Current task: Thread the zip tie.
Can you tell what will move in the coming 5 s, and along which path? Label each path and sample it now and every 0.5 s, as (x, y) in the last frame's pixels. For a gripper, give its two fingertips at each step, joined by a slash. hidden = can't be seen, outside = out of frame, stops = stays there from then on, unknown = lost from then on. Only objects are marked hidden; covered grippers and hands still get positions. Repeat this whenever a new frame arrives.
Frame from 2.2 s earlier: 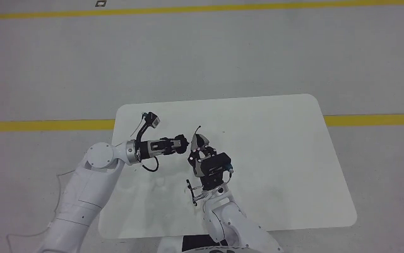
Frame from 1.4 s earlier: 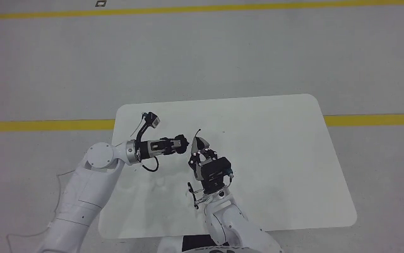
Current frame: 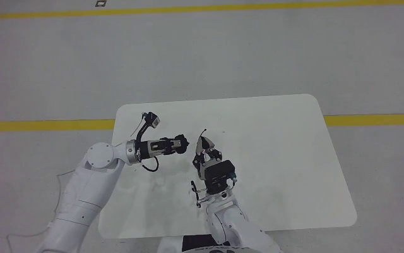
black zip tie: (200, 136) (195, 133) stops
right gripper: (199, 136)/(201, 136) (194, 133)/(196, 133) stops

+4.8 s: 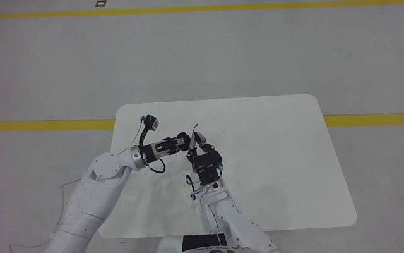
black zip tie: (193, 132) (195, 132) (190, 132) (193, 132) (192, 133) (191, 134) (192, 136) (192, 137) (191, 136) (184, 133) (174, 131)
round black plastic part: (184, 141) (184, 141) (184, 141) (184, 141) (184, 141) (184, 141) (184, 141) (184, 141) (183, 141) (177, 141) (169, 140)
left gripper: (184, 140)/(184, 144) (184, 140)/(184, 144) (184, 140)/(184, 144) (184, 140)/(184, 144) (184, 140)/(184, 144) (184, 140)/(184, 144) (184, 140)/(184, 144) (184, 140)/(184, 144) (182, 140)/(183, 144) (175, 138)/(177, 144) (165, 136)/(169, 143)
right gripper: (193, 132)/(194, 132) (194, 132)/(196, 132) (189, 133)/(191, 133) (192, 133)/(194, 133) (191, 134)/(193, 134) (189, 135)/(194, 134) (189, 136)/(201, 132) (187, 144)/(216, 134) (192, 147)/(230, 136) (201, 147)/(238, 134) (200, 151)/(236, 135)

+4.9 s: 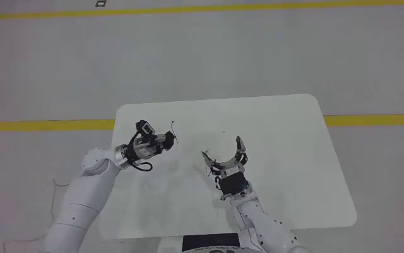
right gripper: (201, 151)/(238, 135) (193, 152)/(226, 132) (184, 153)/(214, 128) (179, 153)/(208, 127) (178, 152)/(206, 126) (173, 148)/(194, 128) (171, 144)/(186, 130) (175, 140)/(185, 131) (179, 138)/(183, 133) (182, 136)/(184, 135) (186, 135)/(187, 135)

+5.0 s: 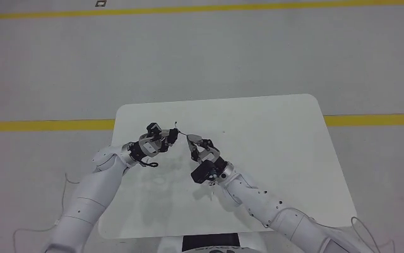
right gripper: (186, 135)/(187, 135) (190, 135)/(191, 133) (191, 135)/(192, 134) (191, 135)/(192, 134) (191, 136)/(193, 135) (191, 137)/(192, 135) (190, 137)/(191, 137) (190, 138)/(191, 137) (190, 138)/(192, 137) (190, 139)/(194, 136) (189, 146)/(206, 132)

